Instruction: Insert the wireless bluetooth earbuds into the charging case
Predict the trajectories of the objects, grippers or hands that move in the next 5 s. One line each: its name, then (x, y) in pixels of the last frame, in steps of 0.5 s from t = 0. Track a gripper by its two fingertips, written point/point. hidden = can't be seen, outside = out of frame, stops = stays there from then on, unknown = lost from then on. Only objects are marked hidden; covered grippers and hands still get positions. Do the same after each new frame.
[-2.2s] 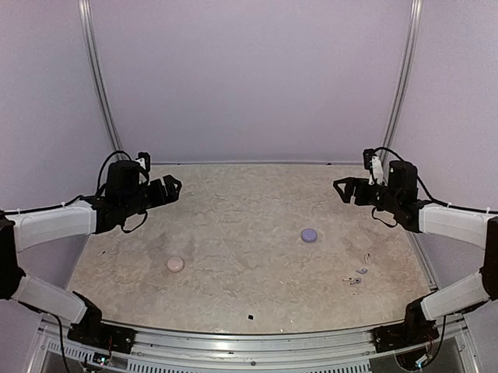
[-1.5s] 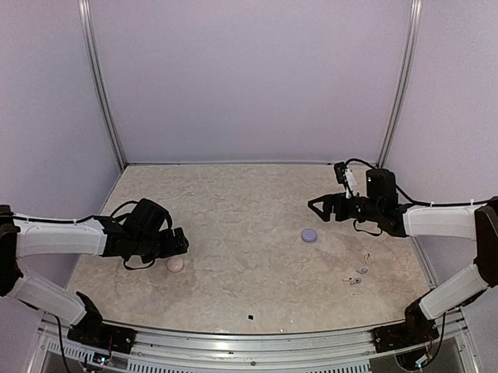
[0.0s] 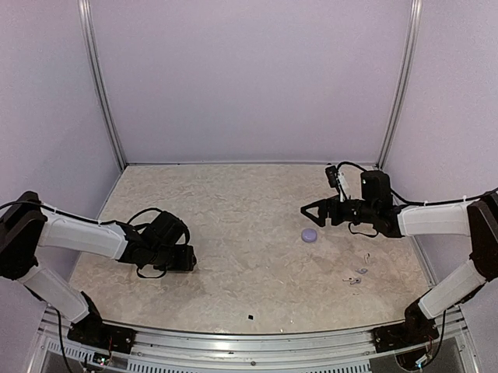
pink charging case: hidden hidden hidden (240, 257) hidden hidden hidden (246, 240) (247, 239) (243, 241) (251, 214)
robot's left gripper: (178, 262)/(195, 261) (181, 261)/(196, 264) (219, 248)/(233, 261) (237, 247)/(250, 263) (239, 247)/(252, 264) (237, 244)/(250, 261) (234, 243)/(249, 263) (218, 222)/(234, 239) (227, 230)/(240, 243) (217, 215)/(230, 225) (209, 222)/(218, 237)
robot's right gripper: (302, 210)/(318, 205) (299, 211)/(314, 207) (278, 227)/(286, 225) (253, 242)/(257, 239) (244, 251)/(247, 247) (244, 255)/(247, 251) (246, 253)/(248, 250) (254, 241)/(255, 237) (253, 243)/(254, 239) (251, 249)/(251, 244) (258, 222)/(258, 217)

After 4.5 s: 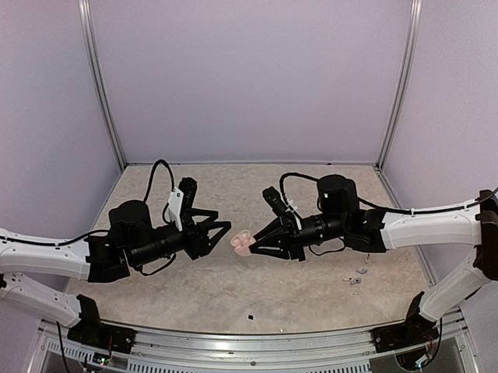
pink charging case: (243, 243) (250, 216) (253, 199) (250, 200) (249, 197) (248, 199) (243, 207) (241, 221) (241, 229) stops
robot's left gripper: (217, 215)/(230, 225) (209, 222)/(218, 237) (234, 211)/(239, 227) (245, 202)/(250, 215) (250, 205)/(253, 214) (250, 205)/(252, 211) (241, 212)/(243, 218) (237, 232)/(240, 237) stops
robot's right gripper: (251, 249)/(251, 244) (258, 222)/(258, 217) (260, 209)/(259, 204) (257, 210)/(256, 205) (256, 208)/(255, 203) (257, 208)/(255, 202) (273, 210)/(272, 197) (306, 224)/(319, 221) (353, 243)/(366, 246) (363, 250)/(375, 252) (364, 253)/(373, 253)

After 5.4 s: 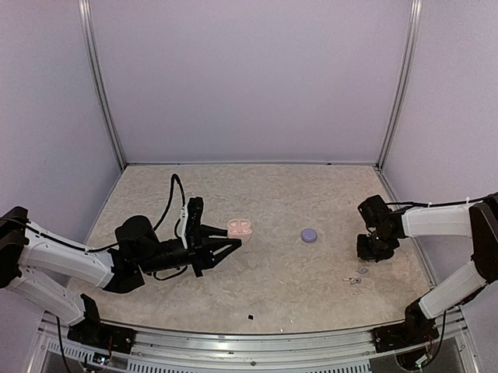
pink charging case: (239, 231) (236, 230) (235, 226) (234, 221) (236, 219) (238, 218) (239, 215) (235, 205) (234, 202) (232, 200) (230, 199)
white earbud: hidden hidden hidden (300, 189) (277, 202) (259, 206) (244, 207) (245, 196) (240, 196) (237, 196) (236, 197)
robot's left gripper: (237, 235)/(239, 241) (234, 237)/(236, 243) (230, 228)/(233, 234) (232, 226)/(234, 234) (235, 225)/(236, 234) (240, 228)/(241, 238) (239, 220)/(242, 230) (233, 207)/(237, 216) (233, 207)/(238, 215) (232, 205)/(237, 213) (231, 204)/(236, 211)
robot's right gripper: (365, 254)/(370, 254) (360, 245)/(361, 245) (343, 191)/(343, 191) (313, 182)/(313, 181) (278, 206)/(277, 202) (255, 222)/(254, 218) (246, 208)/(246, 205) (248, 195)/(249, 193) (243, 196)/(243, 194) (241, 195)/(241, 193) (239, 196)/(239, 194)

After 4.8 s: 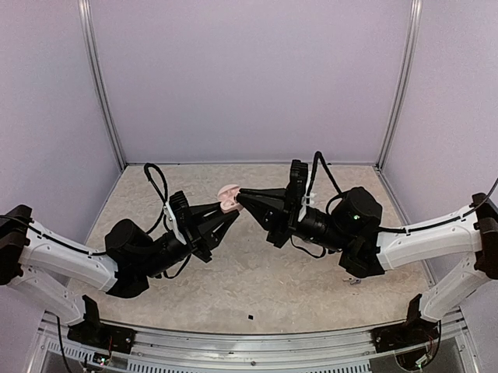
pink charging case: (230, 199) (230, 198) (230, 197) (226, 197) (225, 202) (225, 207) (227, 209) stops
white earbud: (236, 197) (237, 197) (237, 197) (233, 197) (231, 202) (232, 207) (234, 209) stops
white earbud: (347, 279) (347, 279) (347, 279) (347, 279) (347, 279) (347, 279) (347, 279) hidden (335, 284) (335, 284) hidden
robot's left gripper: (231, 204)/(236, 211) (231, 204)/(236, 211) (230, 202)/(235, 210) (226, 202)/(230, 209) (224, 207)/(228, 214) (225, 213)/(229, 219) (226, 214)/(230, 221) stops
robot's right gripper: (239, 196)/(239, 195) (239, 196)/(242, 189) (240, 201)/(247, 187) (259, 195)/(269, 180) (294, 226)/(305, 222) (328, 268)/(338, 268) (339, 273)/(351, 275) (344, 276)/(356, 277) (331, 277)/(339, 278) (319, 273)/(330, 271) (328, 288)/(341, 283)

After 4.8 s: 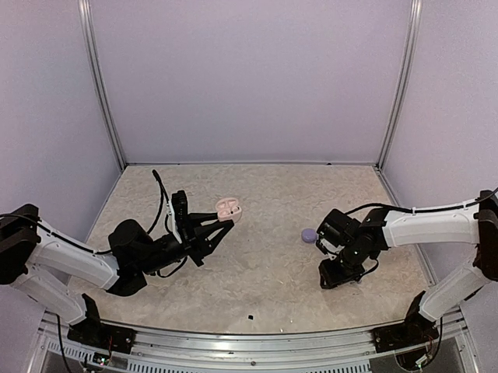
pink charging case: (229, 211) (229, 210) (227, 209) (223, 206) (216, 202) (208, 202) (208, 204) (206, 205) stops
white earbud: (235, 211) (235, 210) (233, 208) (229, 205) (222, 201) (214, 201) (214, 203) (212, 204) stops
white earbud: hidden hidden hidden hidden (302, 271) (301, 284) hidden hidden (300, 285) (300, 285) hidden
robot's left gripper: (228, 216)/(231, 222) (228, 216)/(231, 222) (227, 215)/(231, 221) (226, 214)/(230, 220) (215, 207)/(218, 213) (208, 208)/(212, 213) (208, 209)/(212, 214) (206, 210)/(210, 216) (203, 210)/(206, 216) stops
robot's right gripper: (322, 285)/(336, 281) (331, 288)/(345, 283) (330, 285)/(339, 282) (324, 285)/(329, 284) (288, 265)/(291, 263) (288, 277)/(292, 273) (299, 296)/(306, 286) (295, 292)/(302, 282) (293, 286)/(299, 279) (294, 284)/(297, 280) (280, 258)/(282, 256)

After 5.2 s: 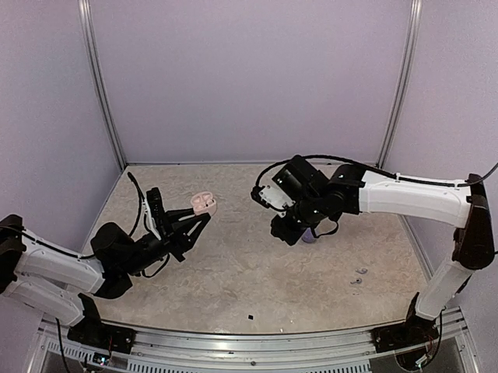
pink charging case: (204, 204) (219, 208) (232, 214) (236, 218) stops
white earbud: (210, 204) (225, 208) (238, 214) (241, 218) (244, 222) hidden hidden hidden hidden hidden hidden
white earbud: hidden (269, 183) (241, 195) (230, 204) (230, 210) (230, 213) (230, 215) (230, 218) (231, 221) stops
robot's left gripper: (204, 210)/(207, 215) (218, 213)/(221, 220) (232, 219)/(233, 226) (235, 222)/(237, 230) (237, 225)/(239, 233) stops
robot's right gripper: (274, 233)/(277, 230) (268, 187)/(270, 183) (240, 198)/(241, 193) (228, 209)/(229, 204) (230, 214)/(231, 209) (231, 217)/(231, 213) (232, 219)/(233, 215) (232, 224)/(233, 220) (232, 229)/(234, 217) (229, 227)/(233, 210) (230, 219)/(232, 210)

